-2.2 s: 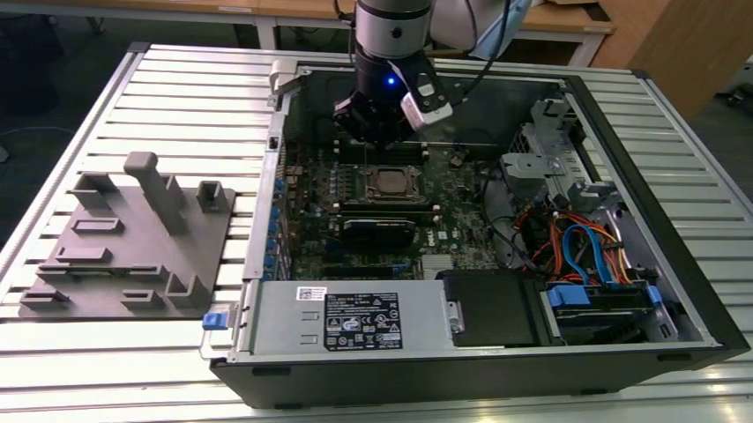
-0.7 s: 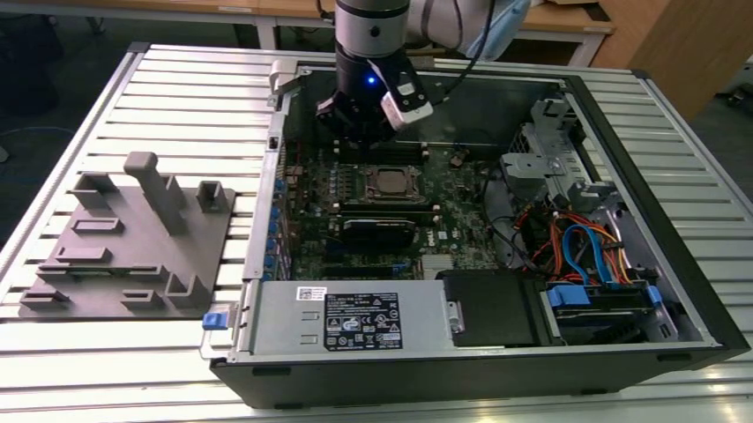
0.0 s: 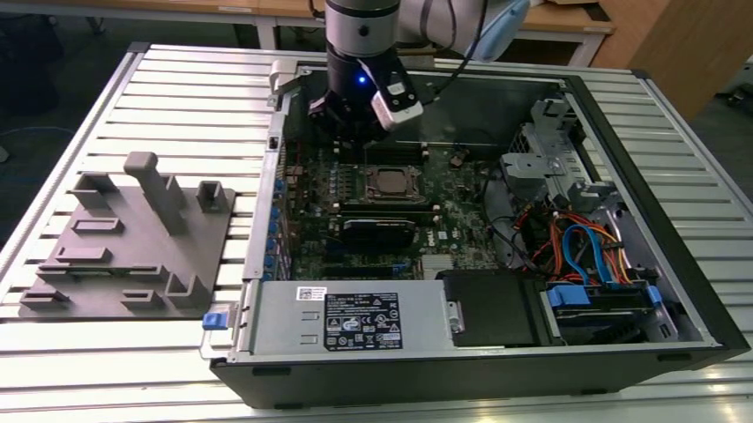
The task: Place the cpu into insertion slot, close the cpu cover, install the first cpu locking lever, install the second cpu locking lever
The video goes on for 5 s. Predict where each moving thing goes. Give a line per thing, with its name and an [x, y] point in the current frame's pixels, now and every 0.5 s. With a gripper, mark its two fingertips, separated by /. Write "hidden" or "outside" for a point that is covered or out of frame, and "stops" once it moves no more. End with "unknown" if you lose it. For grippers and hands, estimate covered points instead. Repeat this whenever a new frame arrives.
gripper: [356, 167]/[356, 167] [356, 164]/[356, 164] [355, 161]/[355, 161] [355, 161]/[355, 161] [355, 161]/[355, 161] [355, 160]/[355, 160] [355, 154]/[354, 154] stops

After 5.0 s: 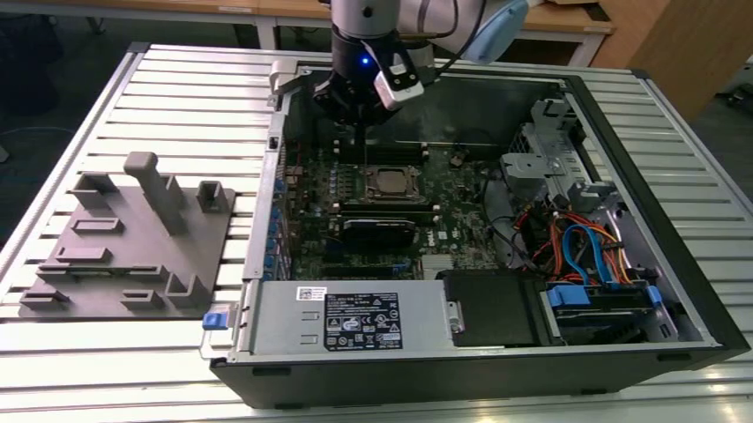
metal cpu locking lever: [366, 147] [366, 147] [366, 147] [368, 147] [368, 147] [369, 147] [369, 147] [370, 147] [375, 149] [387, 155] [389, 156]

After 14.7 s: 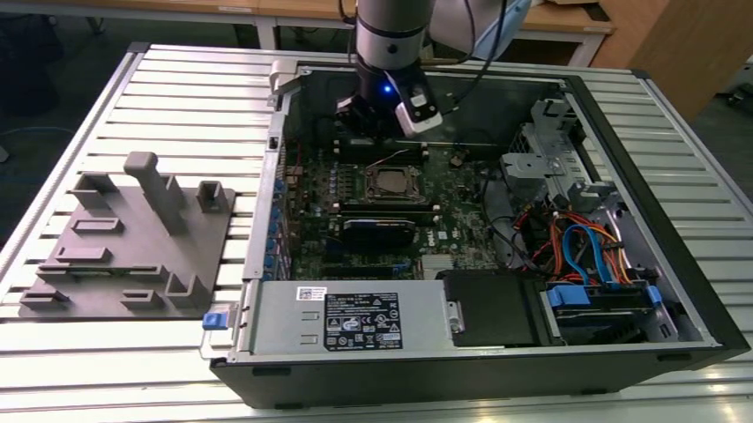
gripper: [376, 158]/[376, 158] [380, 159]/[380, 159] [383, 159]/[383, 159] [386, 159]/[386, 159] [388, 160]/[388, 160] [390, 160]/[390, 160] stops

